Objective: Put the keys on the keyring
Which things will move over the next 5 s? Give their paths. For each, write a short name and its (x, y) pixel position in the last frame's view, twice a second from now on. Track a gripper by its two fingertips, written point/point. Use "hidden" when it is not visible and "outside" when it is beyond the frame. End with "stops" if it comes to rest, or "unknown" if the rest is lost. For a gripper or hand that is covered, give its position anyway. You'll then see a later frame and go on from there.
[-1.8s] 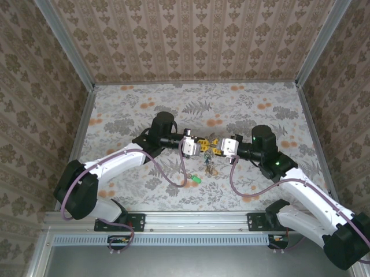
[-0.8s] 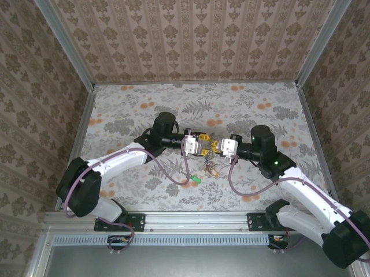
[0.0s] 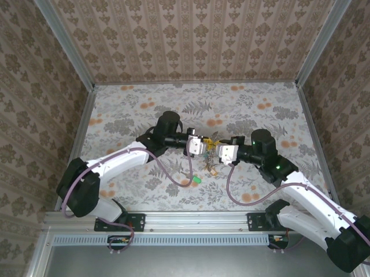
metal keyring plate with tagged keys: (212, 150) (213, 150) (212, 148) (212, 148) (214, 149) (215, 150) (214, 150) (214, 148) (215, 146) stops
robot's left gripper: (213, 145)/(213, 145) (213, 144)/(213, 144) (212, 144)/(212, 144) (213, 145)/(213, 145) (213, 141)/(212, 148) (211, 142)/(210, 147) (213, 145)/(213, 147) (213, 145)/(213, 145) (215, 141)/(215, 141) (217, 136)/(217, 136) (216, 134)/(218, 140)
robot's right gripper: (214, 145)/(214, 145) (215, 147)/(215, 142) (216, 147)/(217, 142) (214, 146)/(215, 142) (215, 145)/(215, 144) (217, 145)/(217, 144) (216, 145)/(216, 145) (217, 146)/(217, 145) (217, 142)/(218, 142) (219, 138)/(219, 138) (218, 139)/(218, 138)

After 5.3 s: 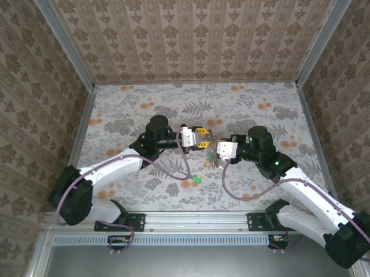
robot's left gripper: (209, 135)/(210, 143) (209, 143)/(209, 149) (211, 143)/(211, 147) (210, 141)/(210, 141) (211, 138)/(211, 138) (212, 139)/(212, 139) (212, 139)/(212, 139) (212, 140)/(212, 140) (212, 139)/(212, 139) (204, 127)/(207, 150) (181, 144)/(188, 160)
robot's right gripper: (217, 143)/(217, 143) (215, 143)/(215, 142) (215, 144)/(215, 143) (216, 144)/(216, 140) (216, 144)/(218, 138) (215, 140)/(216, 135) (215, 139)/(215, 138) (215, 141)/(215, 139) (214, 140)/(214, 139) (218, 139)/(218, 139) (222, 142)/(222, 142)

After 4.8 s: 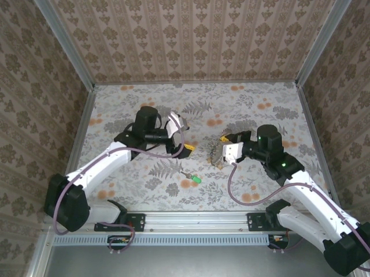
metal keyring plate with tagged keys: (220, 148) (219, 146) (218, 144) (228, 143) (229, 143) (228, 143) (221, 148) (214, 153) stops
key with green tag: (193, 177) (193, 177) (193, 177) hidden hidden hidden hidden (202, 149) (207, 154) (208, 155) (210, 153)
robot's left gripper: (189, 129)/(195, 149) (180, 158)/(182, 172) (185, 175)/(184, 183) (191, 173)/(188, 181) (190, 176)/(190, 178) (190, 174)/(190, 174) (186, 152)/(186, 152) (198, 149)/(198, 149) (206, 153)/(206, 153) (208, 153)/(208, 153) (209, 150)/(209, 150)
robot's right gripper: (221, 139)/(221, 139) (222, 145)/(222, 144) (226, 139)/(227, 139) (232, 136)/(232, 136) (232, 136)/(232, 136) (231, 137)/(232, 136) (225, 143)/(226, 142) (216, 149)/(216, 148) (214, 147)/(214, 146) stops

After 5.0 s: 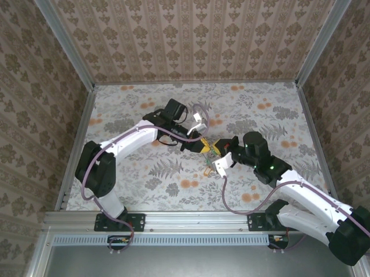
key with green tag: (210, 153) (208, 153) (208, 153) (206, 152) (206, 152) (206, 153) (206, 154) (204, 154) (198, 152) (201, 155) (204, 154)
robot's left gripper: (209, 150)/(209, 150) (207, 149)/(207, 149) (206, 148)/(206, 148) (206, 148)/(206, 148) (205, 150)/(205, 150) (206, 150)/(206, 150) (204, 153)/(204, 153) (201, 151)/(201, 151) (195, 148)/(195, 148) (201, 154)/(201, 154) (204, 151)/(204, 151)

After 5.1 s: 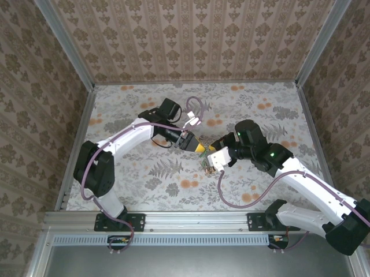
metal keyring plate with tagged keys: (207, 154) (208, 153) (208, 153) (207, 154) (207, 157) (207, 157) (205, 155) (203, 152) (203, 153) (206, 155) (212, 161)
key with green tag: (205, 153) (206, 154) (206, 156) (205, 157) (204, 158) (203, 161) (200, 160) (190, 159) (178, 157) (174, 153) (175, 151)
robot's left gripper: (204, 151)/(204, 151) (205, 153)/(205, 153) (204, 154)/(204, 154) (204, 154)/(204, 154) (203, 155)/(203, 155) (200, 160)/(200, 160) (197, 155)/(197, 155) (185, 153)/(185, 153) (171, 157)/(171, 157) (168, 156)/(170, 157) (162, 123)/(175, 133)

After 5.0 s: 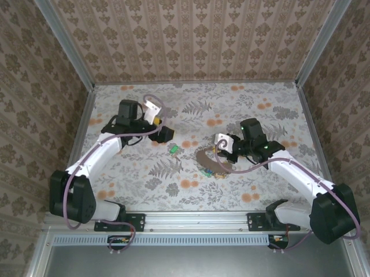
metal keyring plate with tagged keys: (212, 161) (213, 161) (213, 161) (213, 161) (213, 161) (213, 161) (213, 161) (213, 161) (198, 158) (187, 156) (185, 156)
robot's left gripper: (162, 123)/(174, 132) (153, 125)/(167, 126) (140, 142)/(154, 136) (141, 150)/(156, 148) (141, 150)/(156, 148) (141, 150)/(156, 147) (142, 150)/(157, 148) (148, 144)/(162, 144) (164, 137)/(169, 143) (178, 139)/(180, 150) (188, 148)/(188, 157)
robot's right gripper: (213, 150)/(213, 150) (206, 149)/(210, 141) (208, 140)/(216, 141) (202, 148)/(209, 150) (201, 145)/(207, 147) (205, 146)/(208, 146) (205, 146)/(207, 146) (202, 144)/(202, 145) (196, 143)/(196, 143) (191, 148)/(192, 147) (189, 149)/(189, 148)

